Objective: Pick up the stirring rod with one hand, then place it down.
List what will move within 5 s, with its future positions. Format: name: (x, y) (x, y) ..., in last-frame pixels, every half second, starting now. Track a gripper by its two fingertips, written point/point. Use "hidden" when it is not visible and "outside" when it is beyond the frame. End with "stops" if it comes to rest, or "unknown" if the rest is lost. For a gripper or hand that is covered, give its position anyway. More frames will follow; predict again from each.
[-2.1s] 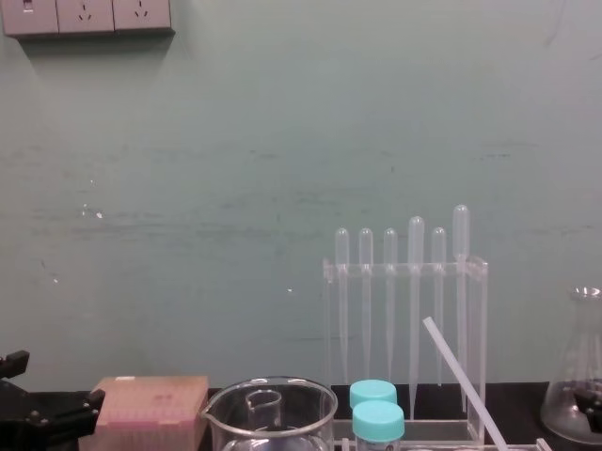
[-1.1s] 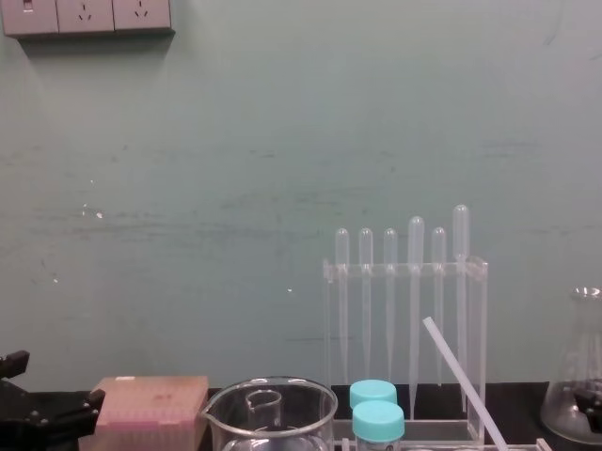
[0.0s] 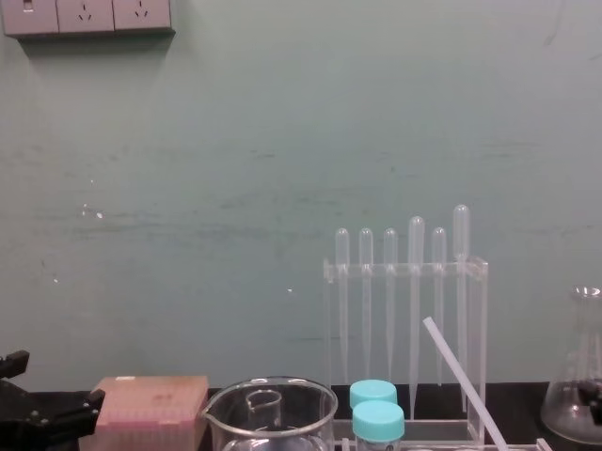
white stirring rod: (490, 426) (490, 426) (490, 426) (490, 426) (490, 426) (490, 426) (490, 426) (491, 426) (494, 377) (500, 306) (508, 279)
right black gripper: (581, 392)/(600, 355) (558, 319)/(600, 274) (470, 296)/(531, 253) (420, 343)/(467, 320) (412, 372)/(455, 357) (416, 374)/(456, 360) (420, 370)/(452, 362) (432, 368)/(448, 363) (445, 309)/(455, 306) (460, 226)/(470, 221) (474, 201)/(486, 196)

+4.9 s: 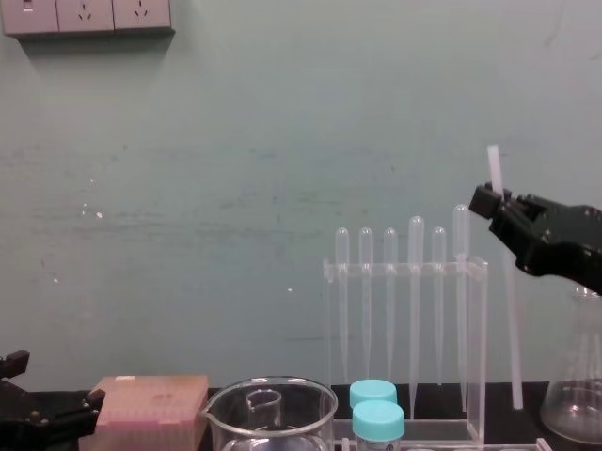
white stirring rod: (508, 277) (510, 287) (510, 286) (510, 285) (510, 285) (510, 285) (510, 285) (510, 285) (510, 283) (510, 285) (513, 304)
right black gripper: (474, 199)/(485, 194) (475, 210)/(486, 204) (475, 210)/(486, 203) (475, 209)/(486, 203) (475, 209)/(486, 202) (475, 209)/(486, 202) (475, 209)/(486, 202) (475, 209)/(486, 202) (475, 206)/(486, 200) (474, 207)/(485, 200) (470, 221)/(481, 215)

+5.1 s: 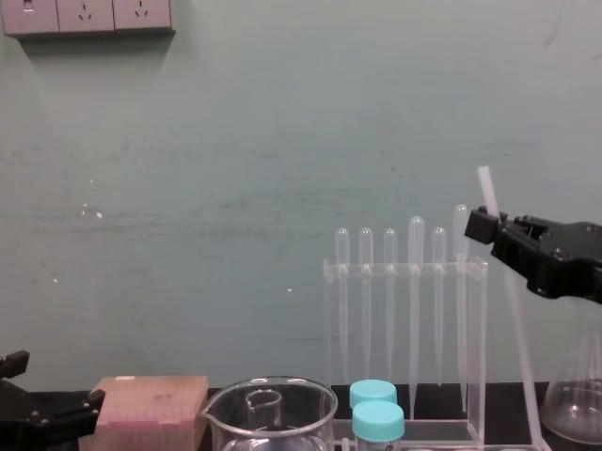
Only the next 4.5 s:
white stirring rod: (514, 307) (508, 326) (500, 359) (496, 409) (495, 420) (492, 425) stops
right black gripper: (469, 224)/(481, 218) (460, 244)/(471, 238) (452, 284)/(462, 277) (444, 344)/(453, 337) (440, 357)/(452, 349) (432, 354)/(453, 338) (425, 332)/(466, 304) (502, 257)/(566, 242) (536, 280)/(595, 267) (555, 332)/(600, 315)

